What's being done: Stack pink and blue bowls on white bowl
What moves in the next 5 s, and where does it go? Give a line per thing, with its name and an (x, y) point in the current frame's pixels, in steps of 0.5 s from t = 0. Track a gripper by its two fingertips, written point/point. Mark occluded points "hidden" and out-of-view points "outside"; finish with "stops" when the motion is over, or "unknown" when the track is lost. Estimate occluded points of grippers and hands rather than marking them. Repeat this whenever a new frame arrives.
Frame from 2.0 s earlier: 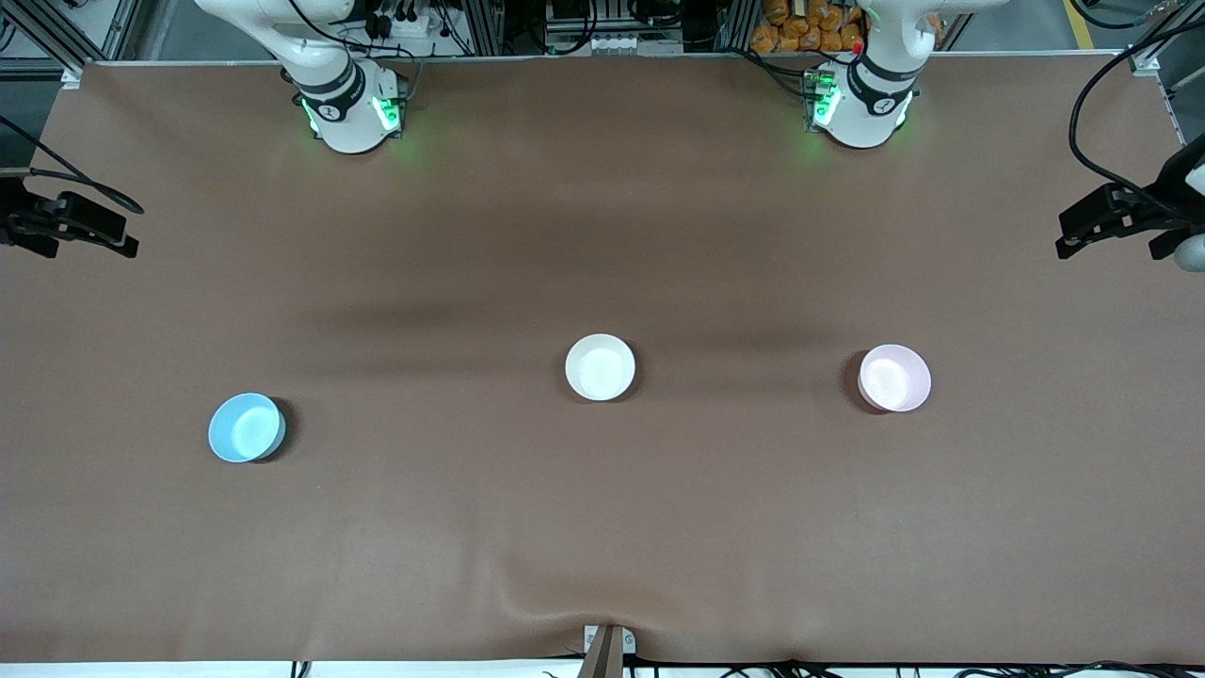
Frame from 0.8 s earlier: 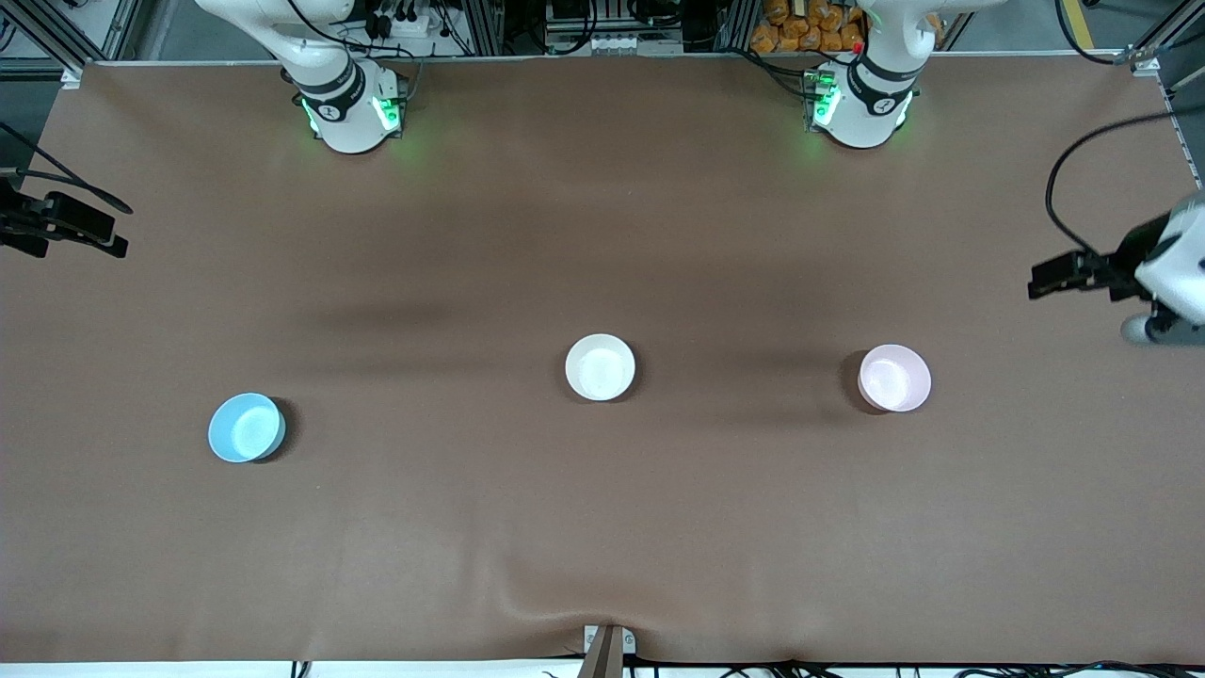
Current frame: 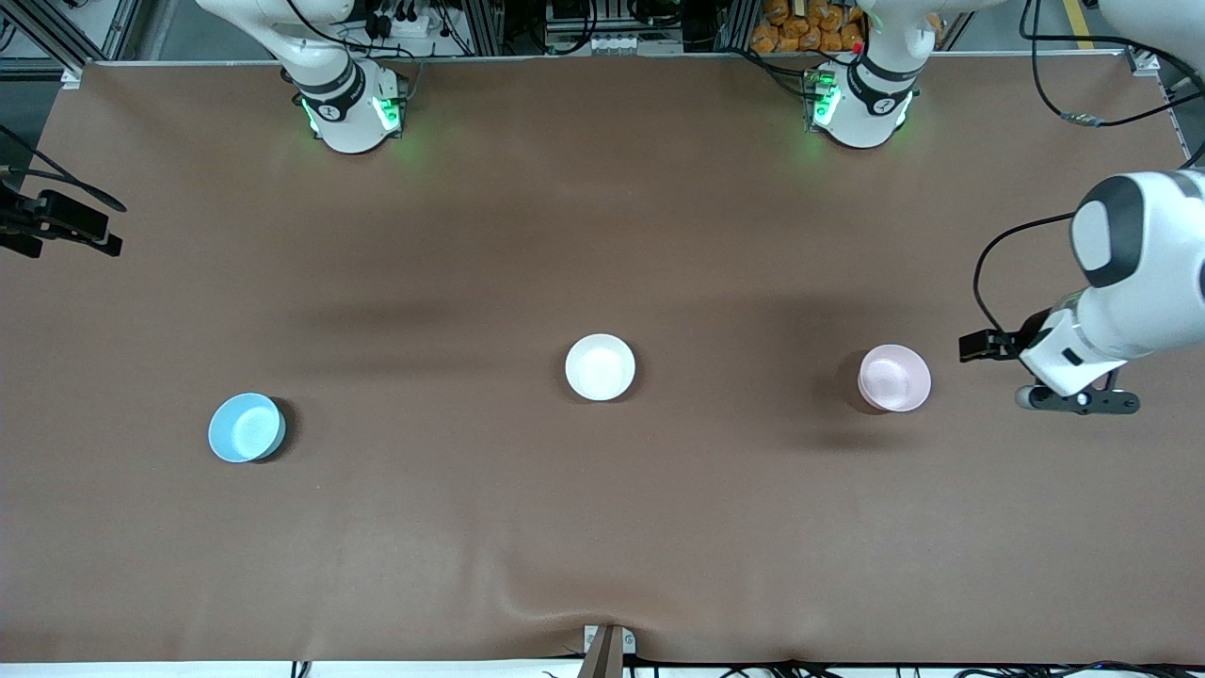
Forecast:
pink bowl: (894, 379) (894, 379) (894, 379) (893, 379) (859, 384) (818, 386) (702, 359) (645, 354) (618, 359) (599, 364) (600, 366)
robot's left gripper: (966, 357)/(1027, 360) (923, 369)/(974, 372) (912, 375)/(944, 378) (924, 378)/(933, 379) (905, 387)/(907, 387) (862, 387)/(863, 387) (737, 357)/(739, 357) (650, 352)/(651, 352) (631, 359)/(632, 359) stops
robot's right gripper: (43, 250)/(116, 249) (44, 250)/(117, 248) (44, 250)/(117, 248) (48, 250)/(120, 249) (55, 253)/(125, 252) (54, 253)/(124, 252) (54, 253)/(124, 252) (53, 254)/(124, 253) (75, 287)/(141, 288) (109, 363)/(168, 366) (152, 398)/(204, 402)

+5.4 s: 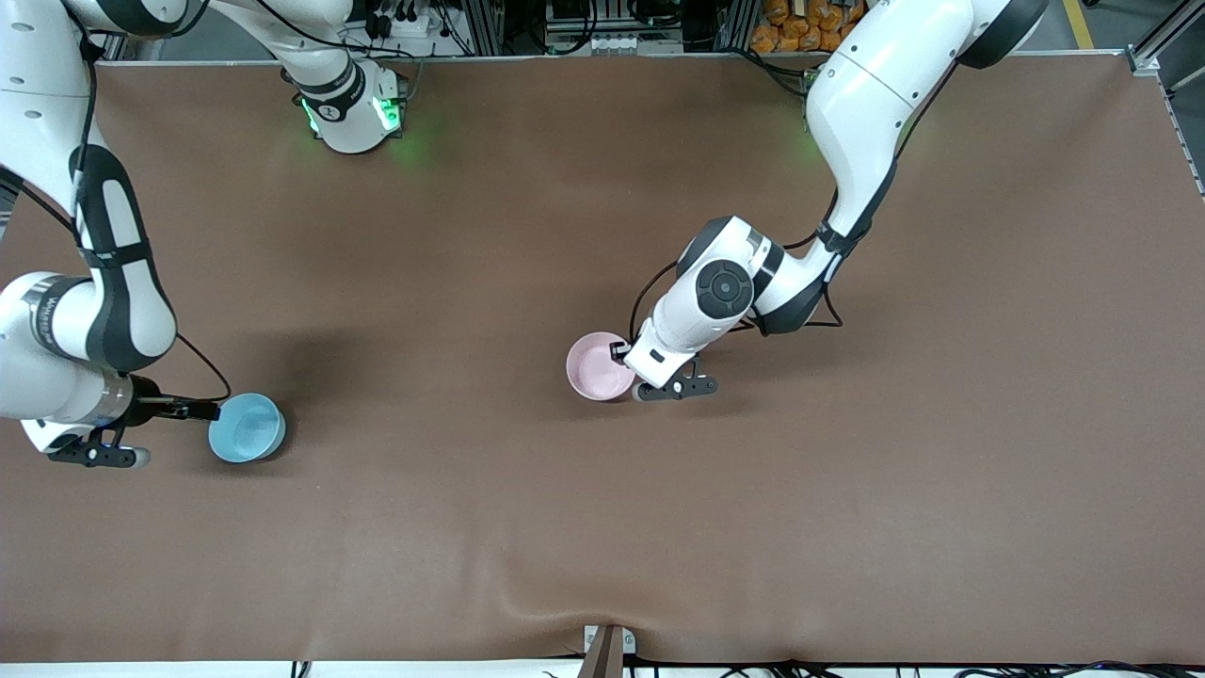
blue bowl: (247, 428) (247, 428) (246, 422) (244, 422) (265, 416) (313, 404) (413, 385) (530, 356) (594, 341) (597, 348) (600, 356)
robot's left gripper: (628, 363)/(639, 362) (625, 382)/(670, 376) (739, 425)/(793, 418) (829, 417)/(893, 417) (947, 349)/(1023, 348) (1030, 235)/(1117, 230) (1070, 214)/(1161, 212) (1060, 230)/(1148, 230) (1059, 235)/(1145, 233) stops
robot's right gripper: (164, 409)/(213, 413) (185, 411)/(232, 415) (206, 413)/(226, 415) (208, 419)/(210, 419) (224, 416)/(226, 416) (276, 405)/(277, 405) (396, 379)/(397, 379) (507, 347)/(509, 347) (557, 337)/(559, 337) (566, 347)/(568, 347) (570, 350)/(571, 350)

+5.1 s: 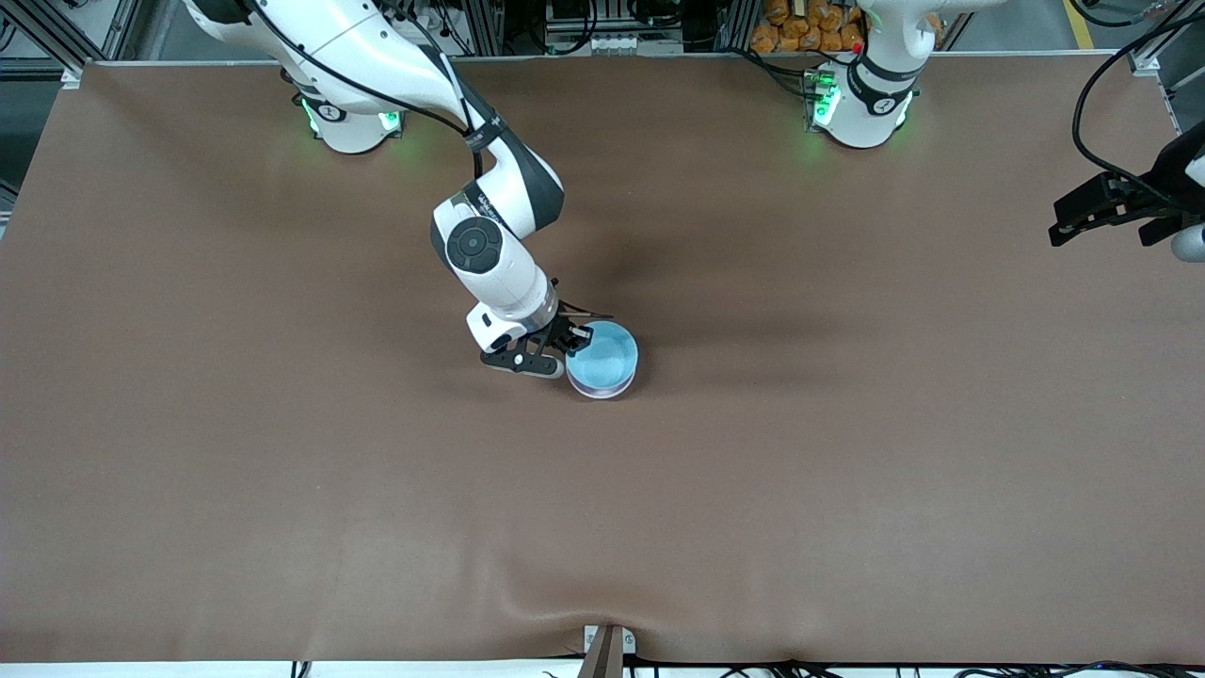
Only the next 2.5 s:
robot's right gripper: (568, 351)/(571, 351) (542, 354)/(579, 360) (426, 361)/(476, 374) (268, 364)/(321, 367) (170, 298)/(236, 293) (96, 274)/(165, 267)

